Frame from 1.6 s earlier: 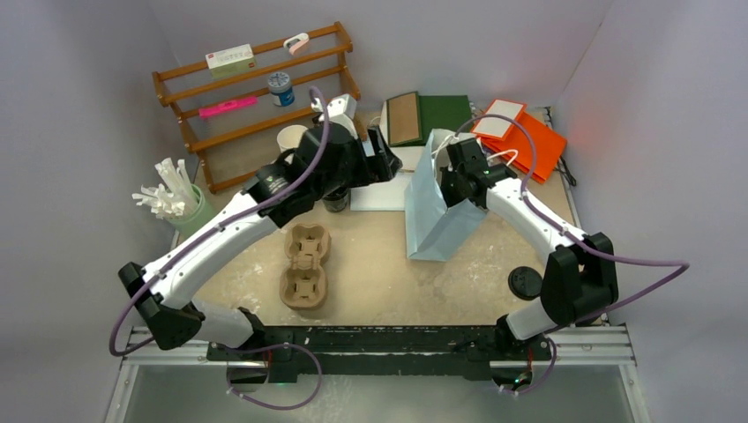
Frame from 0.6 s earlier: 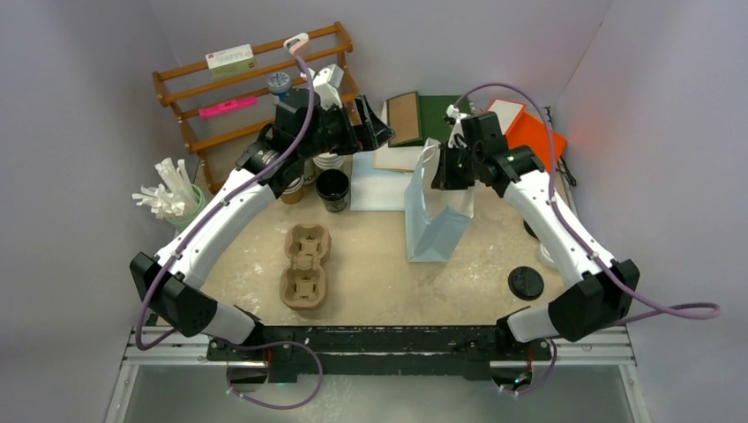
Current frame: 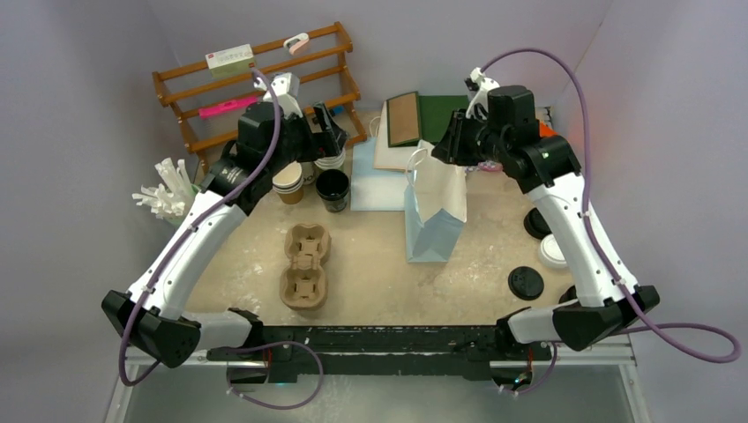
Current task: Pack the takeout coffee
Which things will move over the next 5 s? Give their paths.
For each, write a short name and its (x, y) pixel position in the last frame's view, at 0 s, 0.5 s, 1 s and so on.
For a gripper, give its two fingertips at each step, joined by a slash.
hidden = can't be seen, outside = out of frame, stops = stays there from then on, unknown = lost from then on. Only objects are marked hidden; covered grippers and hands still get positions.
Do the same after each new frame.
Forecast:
brown cardboard cup carrier: (305, 265) (305, 265) (305, 265) (305, 265) (305, 264) (304, 258) (325, 255) (356, 261) (376, 262) stops
robot's left gripper: (315, 139)/(347, 134) (290, 201)/(319, 196) (312, 233)/(336, 235) (321, 237)/(336, 239) (322, 238)/(328, 239) (319, 226)/(325, 227) (338, 212)/(345, 212) (375, 230)/(382, 230) (365, 227)/(391, 233) (377, 242)/(384, 274) (382, 243)/(381, 275)
robot's right gripper: (434, 151)/(440, 151) (419, 144)/(428, 143) (402, 145)/(409, 144) (402, 145)/(409, 144) (405, 146)/(411, 145) (404, 145)/(409, 144) (415, 144)/(420, 143) (442, 147)/(447, 147) (456, 163)/(462, 163) (456, 167)/(463, 166) (465, 169)/(472, 168)

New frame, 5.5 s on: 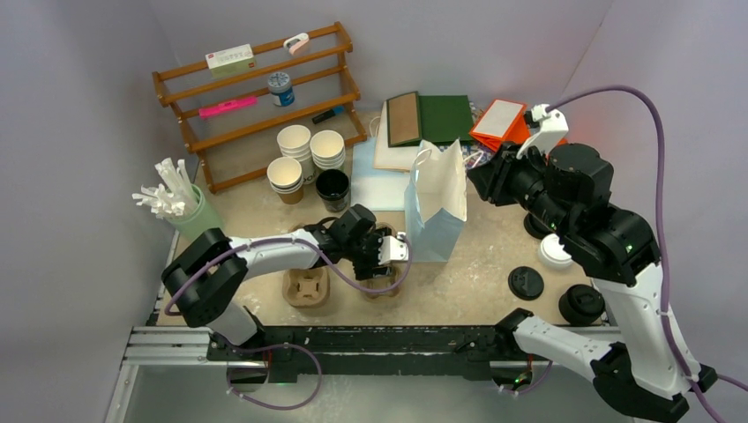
brown cardboard cup carrier: (379, 258) (377, 248) (379, 215) (403, 168) (443, 159) (460, 159) (445, 159) (434, 164) (442, 172) (447, 182) (448, 183)
robot's left gripper: (382, 252)/(382, 275) (380, 256)/(380, 268) (377, 209)/(380, 223) (402, 156)/(406, 175) (451, 152)/(454, 170) (462, 145)/(465, 163) (459, 160)/(461, 175) (435, 162)/(436, 172) (444, 153)/(443, 163) (451, 180)/(450, 188) (452, 178)/(453, 185)

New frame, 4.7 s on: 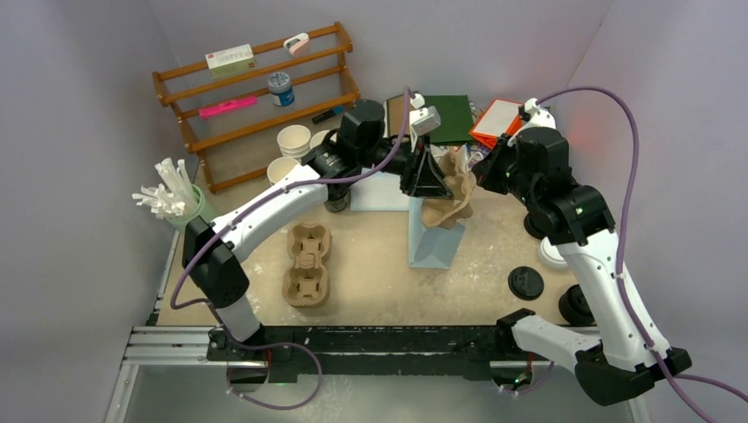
light blue paper bag: (437, 209) (437, 209) (433, 211) (427, 216) (420, 229) (409, 231) (417, 227) (427, 230) stops
brown cardboard cup carrier: (448, 187) (448, 180) (438, 186) (430, 192) (428, 196) (428, 193) (419, 210) (425, 224) stops
robot's left gripper: (451, 187)/(452, 193) (451, 175)/(453, 181) (443, 185)/(445, 191) (434, 189)/(438, 194) (429, 193)/(433, 198) (430, 186)/(434, 191) (420, 201)/(423, 208) (423, 215)/(425, 223) (419, 218)/(420, 226) (413, 220)/(415, 229) (413, 231)/(415, 239)
robot's right gripper: (476, 166)/(476, 166) (477, 167)/(477, 167) (478, 171)/(478, 171) (477, 184)/(477, 184) (476, 191)/(476, 191) (471, 194)/(471, 194) (473, 185)/(473, 185) (466, 190)/(466, 190) (481, 189)/(481, 189) (485, 185)/(485, 185) (486, 183)/(486, 183)

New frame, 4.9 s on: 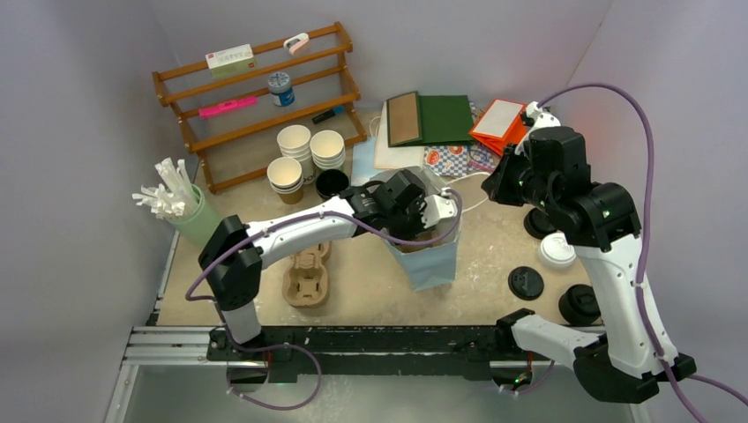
light blue paper bag: (423, 230) (429, 230) (436, 230) (437, 231) (447, 238) (444, 234) (443, 234) (437, 238) (427, 247) (417, 255) (409, 260)
brown cardboard cup carrier: (420, 227) (424, 228) (431, 229) (434, 230) (440, 237) (436, 233) (435, 233) (430, 238) (421, 248) (412, 257) (404, 262)
robot's left gripper: (413, 229)/(415, 237) (416, 235)/(418, 243) (420, 240)/(423, 248) (417, 239)/(421, 256) (424, 220)/(433, 251) (427, 202)/(441, 237) (420, 162)/(453, 189) (380, 210)/(417, 206) (395, 210)/(397, 210) (388, 205)/(389, 205) (395, 232)/(396, 233)
robot's right gripper: (486, 183)/(486, 183) (490, 193)/(490, 193) (492, 190)/(492, 190) (493, 183)/(493, 183) (492, 181)/(492, 181) (488, 183)/(488, 183) (485, 187)/(485, 187) (483, 185)/(483, 185) (487, 188)/(487, 188) (494, 213)/(494, 213) (475, 242)/(475, 242)

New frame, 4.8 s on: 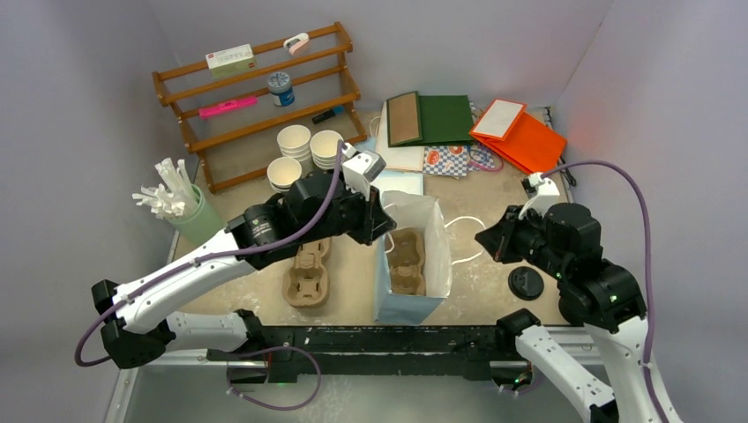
light blue paper bag: (411, 259) (406, 260) (402, 261) (402, 261) (402, 261) (400, 253) (395, 237) (387, 226) (395, 227) (398, 218) (403, 216)
brown cardboard cup carrier: (406, 262) (402, 263) (399, 264) (399, 264) (399, 264) (395, 257) (386, 240) (383, 230) (389, 235) (393, 220) (401, 217)
robot's left gripper: (394, 222)/(396, 223) (387, 234)/(389, 236) (349, 217)/(383, 229) (338, 181)/(375, 185) (367, 205)/(394, 211) (374, 211)/(377, 212) (370, 198)/(371, 198) (380, 187)/(381, 187) (380, 181)/(381, 180) (377, 172)/(379, 172) (376, 156)/(377, 156)
robot's right gripper: (477, 234)/(477, 234) (465, 232)/(476, 231) (441, 201)/(473, 197) (422, 200)/(448, 200) (424, 198)/(440, 198) (429, 203)/(429, 203) (433, 188)/(433, 188) (420, 149)/(426, 148) (413, 165)/(438, 161) (427, 194)/(429, 193) (438, 170)/(438, 170)

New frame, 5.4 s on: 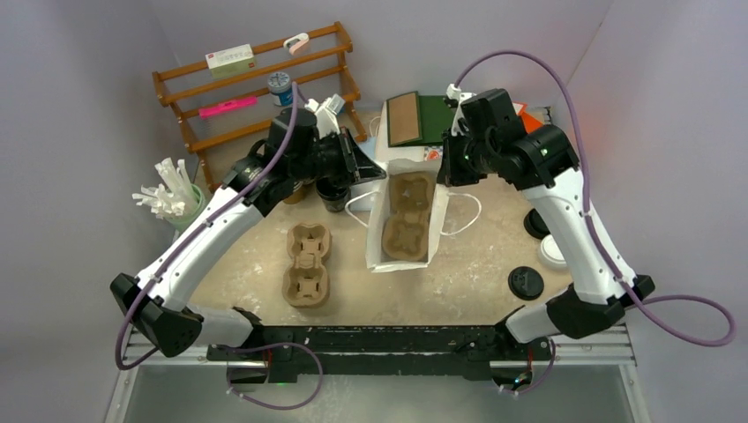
light blue paper bag: (407, 216) (415, 232) (418, 243) (418, 243) (418, 243) (415, 242) (413, 231) (408, 220) (409, 219) (417, 219) (430, 228)
brown cardboard cup carrier: (408, 217) (411, 240) (411, 249) (411, 249) (411, 249) (409, 248) (411, 235) (410, 223) (410, 224) (415, 222) (430, 230)
robot's left gripper: (384, 174)/(385, 173) (382, 204)/(383, 203) (359, 186)/(383, 182) (386, 159)/(401, 174) (396, 173)/(404, 190) (400, 186)/(401, 187) (399, 178)/(400, 179) (399, 187)/(400, 189) (374, 178)/(375, 179) (386, 179)/(387, 179) (406, 187)/(406, 188)
robot's right gripper: (440, 177)/(440, 177) (435, 180)/(436, 180) (430, 151)/(447, 148) (413, 201)/(416, 200) (405, 233)/(405, 233) (410, 245)/(410, 245) (412, 240)/(412, 240) (411, 227)/(411, 227) (404, 219)/(404, 219) (421, 222)/(421, 222) (452, 236)/(452, 236)

